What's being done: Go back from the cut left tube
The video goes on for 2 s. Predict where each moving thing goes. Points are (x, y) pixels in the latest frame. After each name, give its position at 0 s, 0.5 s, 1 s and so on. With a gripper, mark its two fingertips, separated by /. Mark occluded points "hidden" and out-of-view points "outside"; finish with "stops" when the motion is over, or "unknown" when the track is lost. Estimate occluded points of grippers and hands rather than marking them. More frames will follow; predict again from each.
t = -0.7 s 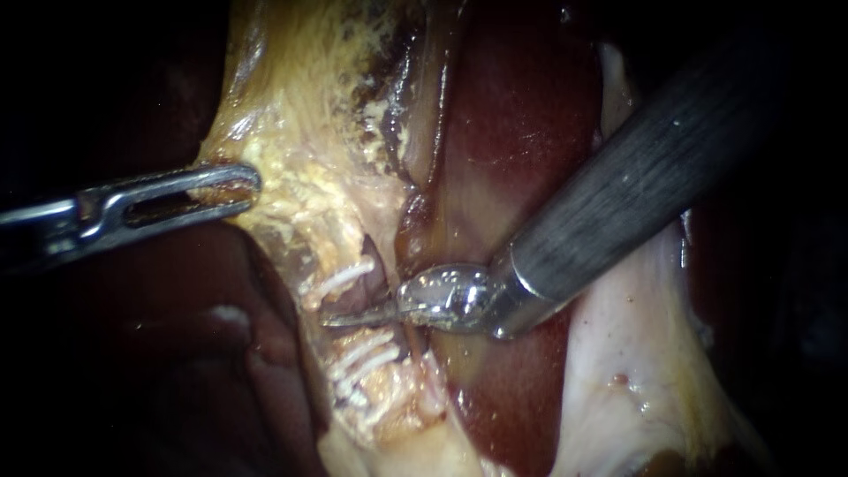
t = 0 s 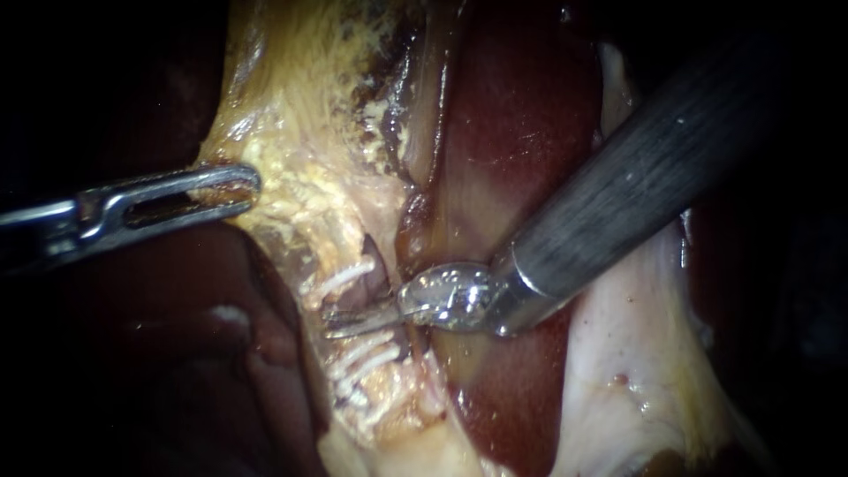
yellowish gallbladder: (322, 126) (322, 126) (324, 125) (340, 121) (374, 118)
left gripper (forceps): (258, 179)/(252, 199) (258, 179)/(252, 199) (262, 176)/(255, 197) (287, 173)/(280, 195) (352, 172)/(344, 193)
right gripper (scissors): (325, 322)/(326, 335) (335, 301)/(344, 355) (407, 294)/(425, 357) (478, 245)/(496, 317) (488, 237)/(505, 310)

